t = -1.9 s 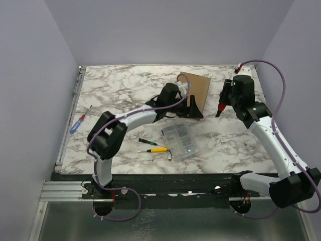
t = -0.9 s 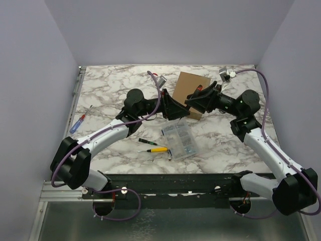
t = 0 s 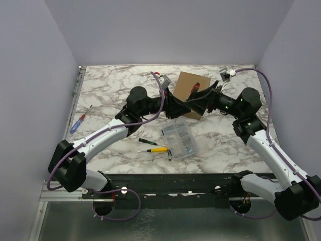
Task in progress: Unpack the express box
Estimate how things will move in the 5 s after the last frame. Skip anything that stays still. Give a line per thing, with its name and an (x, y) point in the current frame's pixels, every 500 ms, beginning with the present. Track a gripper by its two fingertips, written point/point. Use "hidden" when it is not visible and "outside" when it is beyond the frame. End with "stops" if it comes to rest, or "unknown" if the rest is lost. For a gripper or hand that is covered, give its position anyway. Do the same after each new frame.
brown cardboard box: (190, 95) (190, 95) (190, 95) (190, 95) (190, 95) (190, 95) (195, 97) (200, 100) stops
red and black utility knife: (190, 99) (174, 93) (175, 95) (177, 99) (199, 99) (217, 102) (219, 104) (222, 102) (228, 87) (229, 74) (225, 72)
robot's left gripper: (187, 105)/(190, 109) (170, 97)/(174, 101) (170, 100)/(175, 104) (172, 102)/(176, 107) (169, 97)/(182, 104) (169, 93)/(179, 90) (177, 99)/(186, 97) (181, 104)/(191, 103) (174, 92)/(186, 96) (198, 105)/(202, 114) (202, 112)/(205, 122)
robot's right gripper: (185, 101)/(190, 95) (184, 89)/(194, 94) (172, 89)/(182, 94) (173, 93)/(175, 95) (196, 92)/(199, 93) (223, 95)/(226, 96) (217, 94)/(220, 95) (224, 99)/(227, 100) (232, 72)/(235, 72) (229, 67)/(232, 67) (227, 66)/(230, 66)

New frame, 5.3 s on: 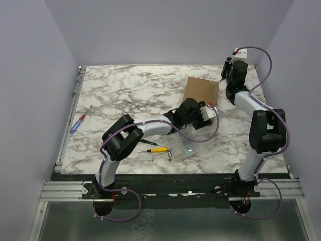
red and black utility knife: (225, 72) (224, 71) (224, 71) (224, 71) (224, 71) (224, 71) (224, 71) (224, 71) (224, 73) (224, 76) (223, 81)
robot's right gripper: (227, 65)/(230, 65) (226, 63)/(229, 64) (225, 65)/(228, 65) (225, 65)/(228, 65) (225, 65)/(228, 65) (226, 64)/(229, 64) (226, 64)/(229, 64) (225, 65)/(228, 65) (225, 67)/(228, 68) (226, 69)/(229, 70) (224, 75)/(227, 76)

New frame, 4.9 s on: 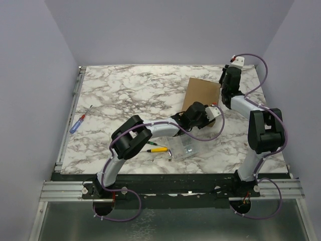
red and black utility knife: (223, 79) (221, 86) (220, 91) (220, 96) (219, 100) (220, 101) (221, 103) (219, 105) (219, 105) (218, 109) (217, 110)
robot's right gripper: (224, 74)/(227, 74) (222, 79)/(225, 80) (221, 84)/(224, 85) (219, 92)/(222, 92) (219, 98)/(222, 99) (218, 101)/(222, 102) (219, 102)/(222, 103) (217, 103)/(221, 104) (218, 103)/(221, 104) (219, 106)/(222, 107) (221, 105)/(224, 106)

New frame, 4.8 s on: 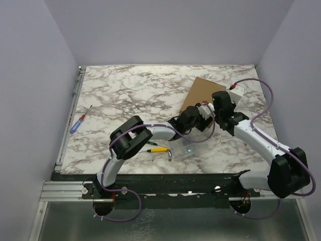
brown cardboard box: (202, 101) (203, 101) (203, 101) (203, 101) (203, 101) (203, 101) (203, 101) (187, 99) (173, 97) stops
red and black utility knife: (217, 110) (217, 106) (228, 105) (236, 120) (234, 127) stops
robot's left gripper: (202, 113)/(209, 121) (202, 114)/(208, 121) (203, 113)/(212, 121) (180, 85)/(191, 90) (165, 94)/(177, 100) (165, 94)/(178, 101) (163, 94)/(176, 100) (159, 93)/(172, 97) (148, 96)/(161, 98) (149, 100)/(159, 100) (150, 100)/(159, 99)
robot's right gripper: (220, 106)/(223, 108) (220, 100)/(223, 101) (240, 88)/(244, 90) (238, 119)/(241, 119) (234, 123)/(238, 122) (225, 115)/(237, 116) (218, 94)/(231, 100) (197, 97)/(208, 101) (179, 94)/(190, 97) (185, 98)/(191, 100) (185, 103)/(193, 106)

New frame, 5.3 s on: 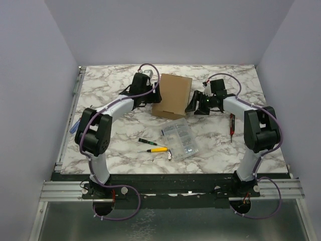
robot's left gripper: (150, 99)/(161, 99) (151, 106)/(160, 106) (148, 104)/(158, 105) (149, 104)/(158, 104) (149, 104)/(158, 104) (149, 104)/(158, 104) (149, 104)/(158, 104) (152, 103)/(162, 102) (156, 83)/(166, 82) stops
robot's right gripper: (186, 110)/(194, 113) (187, 111)/(192, 113) (193, 113)/(198, 114) (188, 109)/(195, 111) (184, 110)/(189, 112) (187, 111)/(190, 112) (190, 112)/(193, 112) (188, 101)/(195, 103) (194, 83)/(201, 86) (194, 84)/(198, 86) (194, 85)/(196, 86)

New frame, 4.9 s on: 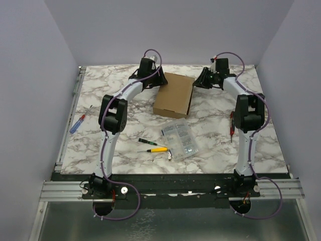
brown cardboard box: (174, 95) (174, 95) (175, 95) (175, 95) (175, 95) (175, 95) (172, 88) (170, 86) (171, 87) (168, 86) (171, 88)
robot's left gripper: (159, 84)/(166, 82) (159, 84)/(165, 82) (158, 84)/(165, 82) (157, 84)/(164, 82) (154, 84)/(163, 81) (159, 84)/(170, 83) (162, 86)/(174, 87) (162, 80)/(174, 82) (158, 83)/(169, 84) (140, 83)/(151, 82) (129, 89)/(141, 88)
robot's right gripper: (194, 84)/(197, 86) (196, 85)/(198, 86) (197, 85)/(198, 86) (203, 89)/(204, 90) (197, 94)/(204, 97) (192, 100)/(194, 102) (191, 83)/(191, 83) (185, 80)/(185, 80) (187, 81)/(187, 81) (188, 75)/(188, 75) (192, 73)/(192, 73)

